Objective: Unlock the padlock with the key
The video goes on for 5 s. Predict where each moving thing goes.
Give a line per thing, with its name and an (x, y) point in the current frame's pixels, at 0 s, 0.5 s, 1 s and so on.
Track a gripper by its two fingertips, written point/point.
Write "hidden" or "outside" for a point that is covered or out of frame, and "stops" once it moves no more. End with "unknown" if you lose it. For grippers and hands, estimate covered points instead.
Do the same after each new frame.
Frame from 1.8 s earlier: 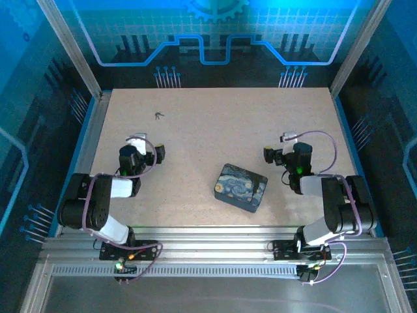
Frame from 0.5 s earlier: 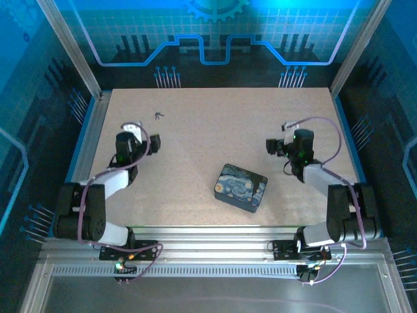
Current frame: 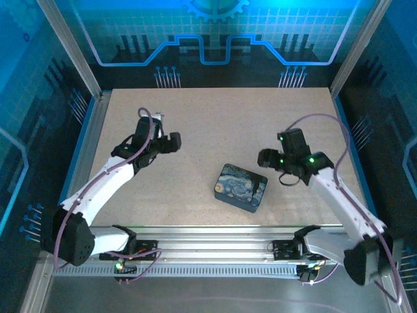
Starry Night tin box: (240, 188) (240, 188) (237, 186) (231, 166) (225, 146) (223, 140) stops
small keys on a ring: (159, 115) (159, 115) (159, 115) hidden hidden hidden hidden (159, 115) (160, 115) (161, 123) (171, 136)
robot's left gripper: (153, 140)/(176, 138) (204, 169)/(223, 175) (214, 179)/(226, 183) (204, 150)/(213, 149) (200, 136)/(211, 134) (159, 111)/(167, 107) (152, 109)/(158, 105) (157, 114)/(161, 111) (157, 115)/(159, 114) (158, 117)/(158, 117) (168, 131)/(168, 131)
robot's right gripper: (263, 158)/(279, 161) (261, 187)/(275, 191) (251, 188)/(260, 190) (239, 152)/(246, 154) (233, 136)/(245, 138) (229, 131)/(243, 132) (222, 141)/(236, 141) (223, 143)/(237, 143) (227, 144)/(241, 143) (230, 146)/(245, 145) (233, 159)/(247, 159)

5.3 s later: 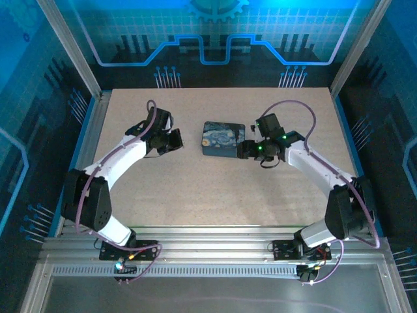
Starry Night tin box: (223, 140) (223, 140) (212, 142) (211, 143) (210, 143) (200, 147) (191, 152) (186, 155) (188, 155) (197, 155) (211, 152)
small keys on a ring: (180, 146) hidden hidden hidden (182, 173) hidden hidden hidden hidden hidden hidden
small silver padlock: hidden hidden hidden hidden hidden hidden hidden (206, 155) (208, 158) (210, 163) (212, 171)
robot's left gripper: (180, 144)/(180, 144) (188, 157)/(188, 157) (179, 155)/(179, 155) (171, 156)/(171, 156) (180, 173)/(180, 173) (179, 175)/(179, 175) (174, 175)/(174, 175) (176, 184)/(176, 184) (177, 186)/(177, 186) (177, 185)/(177, 185) (183, 171)/(183, 171)
robot's right gripper: (240, 153)/(255, 155) (234, 135)/(246, 137) (216, 157)/(228, 157) (218, 143)/(232, 142) (222, 138)/(235, 137) (195, 166)/(207, 163) (196, 138)/(209, 135) (189, 134)/(200, 127) (187, 137)/(195, 132) (213, 142)/(219, 140) (230, 154)/(240, 154)

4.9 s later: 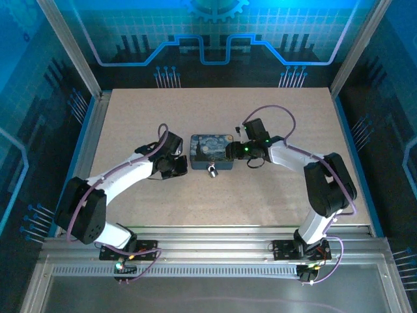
Starry Night tin box: (212, 152) (210, 154) (204, 153) (207, 143) (205, 139) stops
small silver padlock: (212, 171) (209, 173) (195, 170) (205, 162) (209, 157) stops
robot's left gripper: (184, 171)/(184, 171) (179, 171)/(179, 171) (175, 173)/(175, 173) (174, 173)/(174, 173) (189, 181)/(189, 181) (237, 188)/(237, 188) (237, 185)/(246, 187) (204, 178)/(215, 178) (199, 183)/(210, 183) stops
robot's right gripper: (228, 153)/(237, 153) (221, 171)/(232, 169) (208, 174)/(220, 172) (219, 156)/(230, 157) (224, 150)/(237, 150) (258, 172)/(270, 175) (260, 176)/(272, 179) (247, 189)/(258, 190) (247, 194)/(255, 194) (247, 194)/(255, 194) (242, 188)/(247, 188)

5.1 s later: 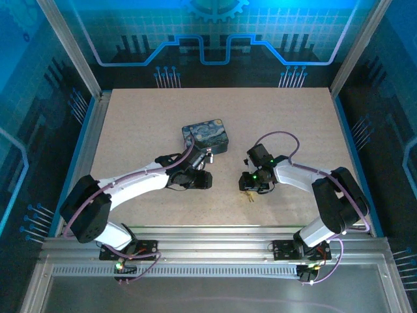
small keys on a ring: (250, 197) (250, 197) (250, 197) (249, 198) (247, 196) (243, 190) (235, 180) (232, 178) (241, 184) (244, 186) (245, 186)
robot's left gripper: (198, 183)/(208, 183) (197, 182)/(207, 182) (197, 182)/(207, 182) (197, 182)/(207, 182) (197, 182)/(207, 182) (205, 176)/(212, 175) (210, 175)/(215, 174) (210, 174)/(215, 172) (202, 174)/(208, 172) (200, 174)/(206, 172) (199, 176)/(205, 174)
robot's right gripper: (242, 188)/(247, 188) (244, 185)/(251, 186) (243, 192)/(250, 192) (247, 192)/(250, 192) (247, 192)/(247, 192) (239, 182)/(239, 182) (231, 171)/(231, 171) (232, 174)/(233, 174) (242, 177)/(247, 177) (245, 184)/(253, 184) (247, 184)/(251, 185)

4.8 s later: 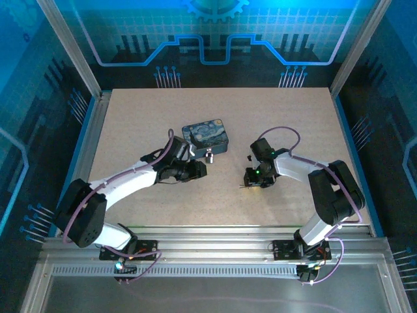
small keys on a ring: (245, 186) (245, 186) (244, 187) (238, 187) (229, 186) (236, 190) (238, 193) (238, 194) (238, 194) (236, 192) (233, 190)
robot's left gripper: (199, 175)/(206, 173) (198, 177)/(205, 175) (198, 177)/(205, 175) (198, 177)/(205, 175) (202, 178)/(208, 176) (206, 180)/(212, 178) (205, 180)/(211, 178) (203, 179)/(210, 177) (203, 178)/(210, 177) (204, 178)/(210, 177) (216, 184)/(221, 183)
robot's right gripper: (247, 185)/(252, 185) (246, 184)/(251, 184) (246, 184)/(250, 185) (236, 184)/(236, 184) (234, 183)/(234, 183) (236, 185)/(238, 185) (237, 187)/(243, 187) (237, 191)/(245, 189) (238, 189)/(240, 188) (237, 188)/(237, 188) (236, 184)/(236, 184)

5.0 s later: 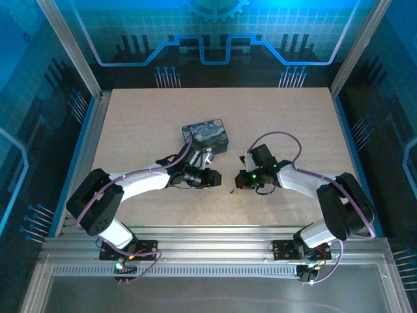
small keys on a ring: (233, 190) (237, 189) (240, 188) (240, 188) (235, 187) (232, 183) (228, 179) stops
robot's left gripper: (216, 184)/(222, 183) (209, 180)/(216, 178) (206, 179)/(212, 176) (205, 179)/(211, 177) (203, 178)/(210, 176) (205, 179)/(212, 177) (214, 181)/(220, 180) (218, 178)/(223, 177) stops
robot's right gripper: (236, 184)/(236, 184) (238, 183)/(243, 183) (238, 186)/(246, 186) (241, 188)/(245, 188) (239, 187)/(240, 187) (236, 183)/(236, 183) (233, 177)/(233, 177) (230, 177)/(230, 177) stops

